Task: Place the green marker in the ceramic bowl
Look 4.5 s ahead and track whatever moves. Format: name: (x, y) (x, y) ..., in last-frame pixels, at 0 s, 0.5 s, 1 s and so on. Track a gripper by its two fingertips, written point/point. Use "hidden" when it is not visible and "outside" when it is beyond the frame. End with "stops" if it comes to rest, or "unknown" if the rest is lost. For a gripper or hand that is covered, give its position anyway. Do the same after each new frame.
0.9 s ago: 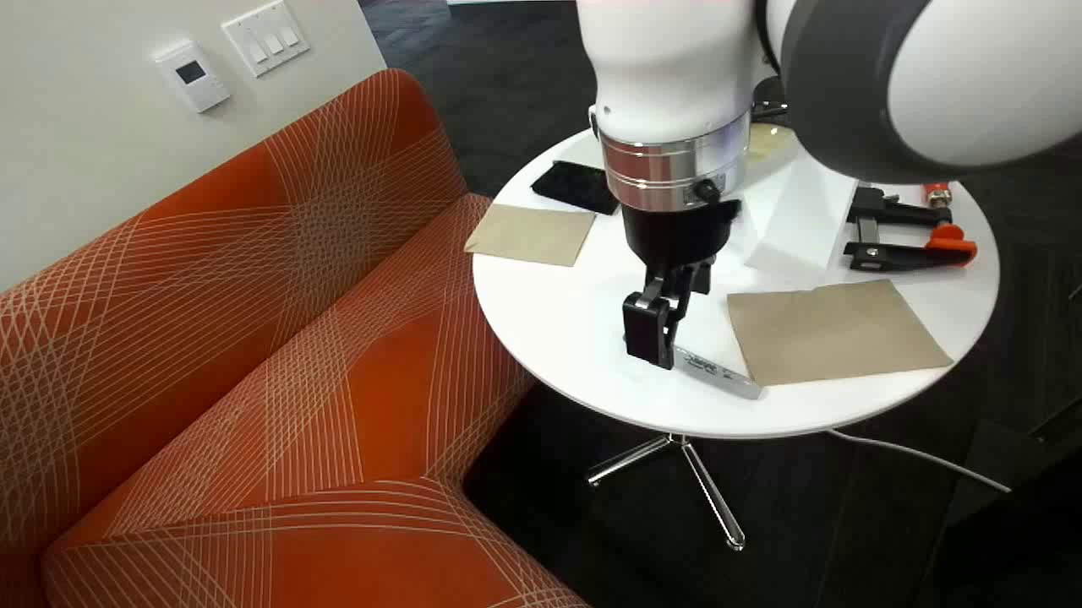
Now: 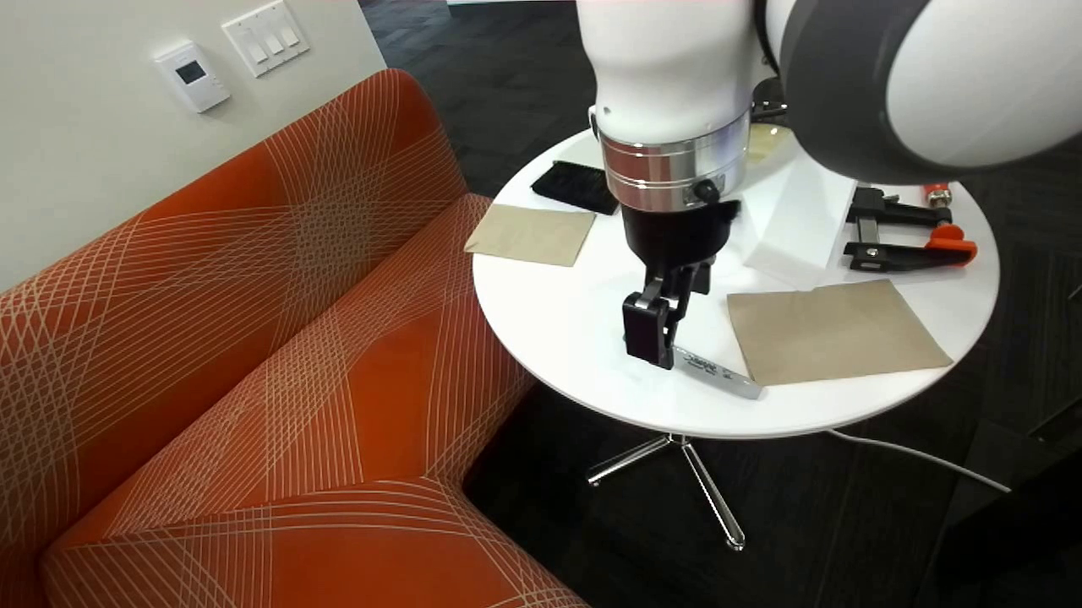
green marker with gray barrel: (693, 365) (693, 365) (693, 365) (685, 332) (662, 232) (658, 168) (677, 143) (694, 126) (706, 123) (713, 122)
gripper: (695, 293)/(662, 362) (690, 305)/(658, 372) (685, 329)/(661, 381) (666, 350)/(657, 369) (635, 241)/(621, 255) (658, 110)/(639, 120) (682, 95)/(663, 105) (689, 96)/(670, 104) (705, 90)/(686, 97) (726, 101)/(690, 116)

